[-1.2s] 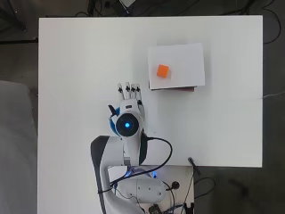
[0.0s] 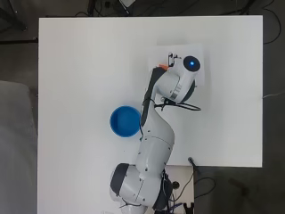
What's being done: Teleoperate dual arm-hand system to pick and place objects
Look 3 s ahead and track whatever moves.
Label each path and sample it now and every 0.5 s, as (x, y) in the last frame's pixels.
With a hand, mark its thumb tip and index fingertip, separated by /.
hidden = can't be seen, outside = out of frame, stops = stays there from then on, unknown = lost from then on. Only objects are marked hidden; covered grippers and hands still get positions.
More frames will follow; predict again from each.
orange cube: (163, 71) (148, 80) (133, 89) (121, 100) (116, 115) hidden hidden
five-fingered robot hand: (163, 81)/(169, 56) (146, 89)/(153, 67) (129, 96)/(136, 79) (115, 106)/(122, 92) (110, 119)/(118, 105) (107, 112)/(120, 91) (107, 94)/(121, 70)

